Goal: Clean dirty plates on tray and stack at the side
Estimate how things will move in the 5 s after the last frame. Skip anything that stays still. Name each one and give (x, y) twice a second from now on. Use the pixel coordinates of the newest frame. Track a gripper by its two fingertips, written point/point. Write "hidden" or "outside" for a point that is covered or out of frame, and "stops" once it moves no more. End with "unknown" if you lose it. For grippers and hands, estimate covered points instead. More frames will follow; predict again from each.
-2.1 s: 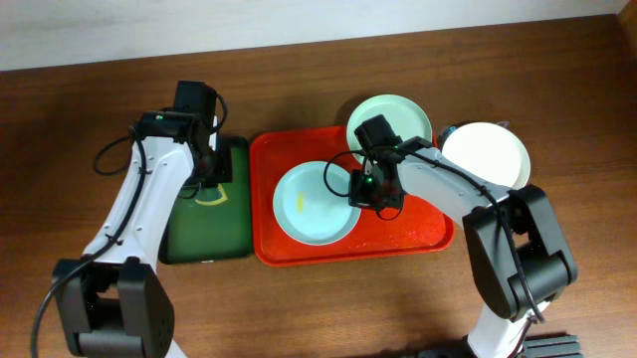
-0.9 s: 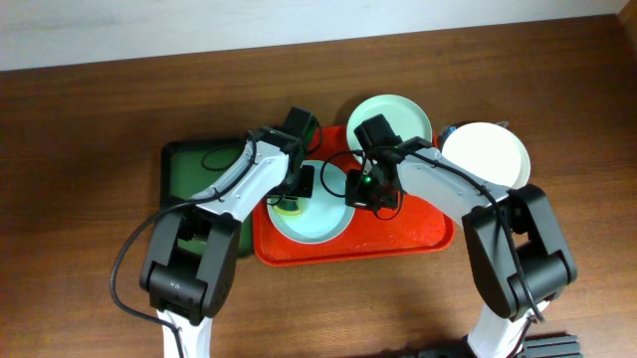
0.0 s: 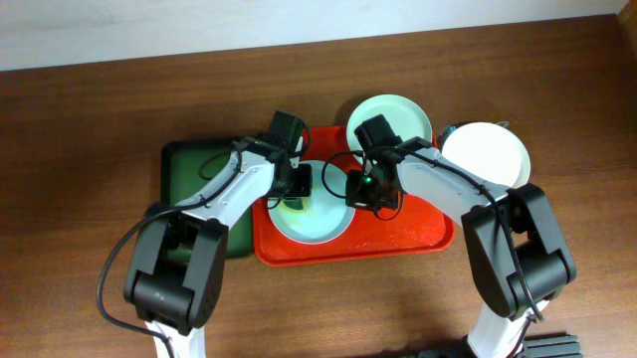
green and yellow sponge: (294, 202) (302, 202) (310, 202) (222, 200) (218, 215) (217, 213) (217, 213) (217, 213) (217, 213) hidden (217, 213)
light blue plate: (311, 202) (311, 202) (311, 202) (311, 202) (311, 202) (311, 202) (314, 203) (259, 167) (216, 137) (187, 117) (220, 152)
robot's left gripper: (300, 192)/(300, 192) (295, 192)/(295, 192) (314, 197)/(314, 197) (212, 190)/(212, 190) (195, 202)/(225, 198) (68, 182)/(115, 149) stops
robot's right gripper: (353, 205)/(353, 205) (353, 205)/(353, 205) (353, 205)/(353, 205) (353, 205)/(353, 205) (351, 205)/(354, 205) (346, 204)/(358, 206) (354, 210)/(354, 211) (332, 152)/(333, 152) (267, 135)/(267, 135) (224, 114)/(224, 114) (263, 137)/(263, 137)

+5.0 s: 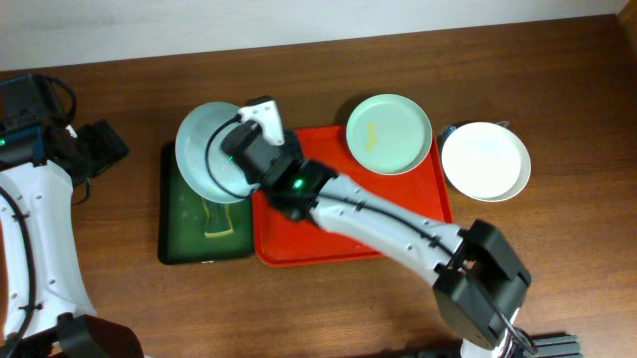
light blue plate: (220, 152) (446, 109) (479, 152) (486, 161) stops
light green plate: (389, 134) (389, 134) (389, 134) (389, 134) (389, 134) (362, 164) (329, 202) (316, 215) (317, 212) (330, 206) (335, 205)
robot's right gripper: (263, 137)/(263, 137) (496, 128)/(496, 129) (530, 184)/(536, 189) (440, 150)/(462, 154) (424, 130)/(440, 131) (422, 146)/(422, 146) (372, 199)/(372, 199) (365, 195)/(380, 195) (359, 207)/(359, 207) (385, 207)/(386, 207) (373, 211)/(377, 212)

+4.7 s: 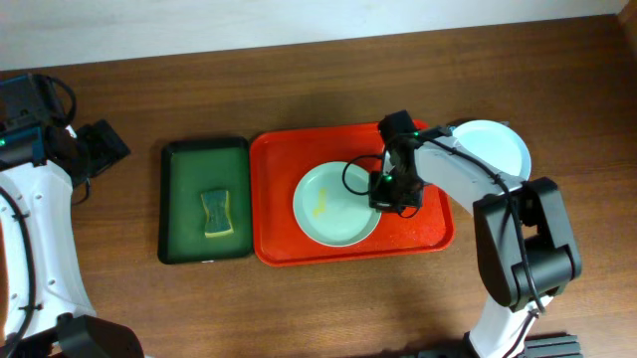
green and yellow sponge: (217, 213) (217, 213) (217, 213) (217, 213) (217, 213) (217, 213) (217, 213) (213, 213) (206, 201) (229, 190) (256, 187)
light green plate: (336, 204) (334, 206) (333, 207) (333, 207) (333, 207) (330, 202) (329, 201) (329, 200) (326, 200) (321, 199) (318, 198)
robot's left gripper: (68, 183)/(114, 149) (61, 167)/(107, 133) (113, 177)/(151, 143) (168, 203)/(210, 185) (198, 196)/(218, 191) (196, 196)/(217, 191) (206, 216)/(224, 212) (217, 216)/(217, 216) (204, 186)/(204, 186) (220, 181)/(220, 181) (294, 177)/(294, 177)
robot's right gripper: (378, 211)/(378, 211) (372, 210)/(376, 210) (371, 209)/(376, 210) (371, 209)/(376, 210) (367, 204)/(376, 204) (372, 203)/(372, 203) (372, 203)/(372, 203) (372, 203)/(372, 203) (365, 199)/(370, 200) (361, 198)/(361, 198) (360, 198)/(360, 198)

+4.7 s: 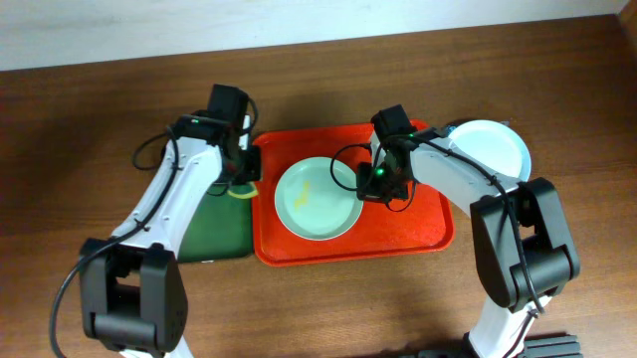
green and yellow sponge: (242, 187) (263, 187) (285, 187) (304, 193) (306, 198) (297, 198) (262, 200) (206, 197) stops
light green plate: (318, 198) (318, 198) (318, 198) (319, 198) (319, 199) (318, 199) (318, 199) (318, 199) (316, 200) (288, 195) (232, 180)
robot's left gripper: (246, 175)/(246, 175) (296, 187)/(296, 187) (319, 186)/(319, 186) (301, 190)/(301, 190) (328, 193)/(328, 193) (308, 197)/(308, 197) (237, 177)/(237, 177) (206, 198)/(214, 197) (73, 145)/(124, 115) (63, 151)/(113, 119) (63, 151)/(113, 118)
robot's right gripper: (360, 198)/(360, 198) (360, 198)/(360, 198) (360, 199)/(360, 199) (360, 199)/(360, 199) (360, 198)/(360, 198) (360, 198)/(360, 198) (360, 198)/(360, 198) (358, 198)/(362, 198) (351, 203)/(358, 203) (349, 167)/(349, 167) (266, 165)/(266, 165)

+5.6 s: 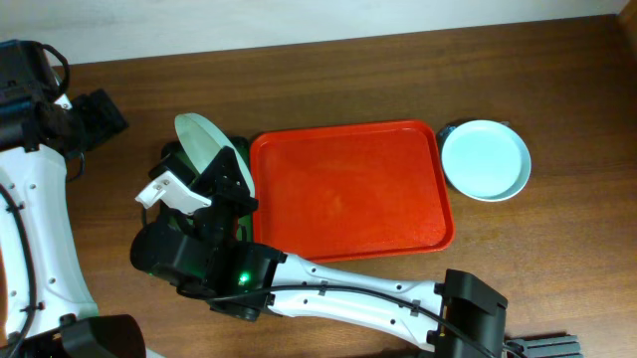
light green plate: (214, 159) (247, 172) (328, 166) (392, 161) (382, 169) (379, 173) (392, 172) (472, 167) (497, 163) (486, 159) (486, 159)
robot's right gripper: (228, 149)/(228, 149) (290, 138)/(290, 138) (541, 165)/(542, 166) (418, 172)/(438, 177) (420, 187)/(421, 187) (418, 185)/(421, 186) (416, 191)/(416, 191) (547, 190)/(547, 190) (510, 178)/(531, 195) (479, 158)/(526, 170) (476, 153)/(523, 163)

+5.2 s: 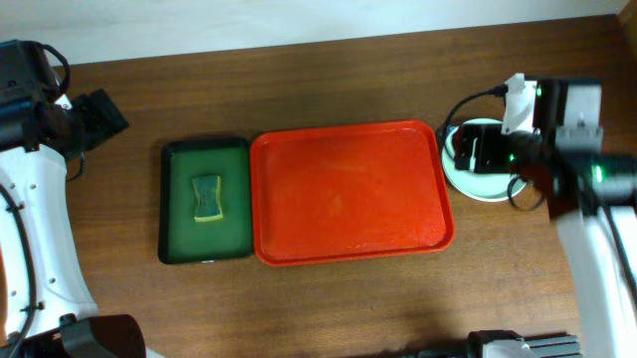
robot's left gripper: (63, 151)/(113, 118) (63, 151)/(113, 118) (63, 151)/(113, 118) (63, 151)/(113, 118) (63, 151)/(113, 118) outside/(38, 132) (8, 321)/(80, 275) (62, 246)/(126, 234) (139, 243)/(187, 228) (146, 241)/(201, 235) (146, 241)/(201, 235)
robot's right gripper: (452, 141)/(508, 139) (527, 277)/(615, 241) (438, 205)/(498, 185) (421, 217)/(471, 202) stops

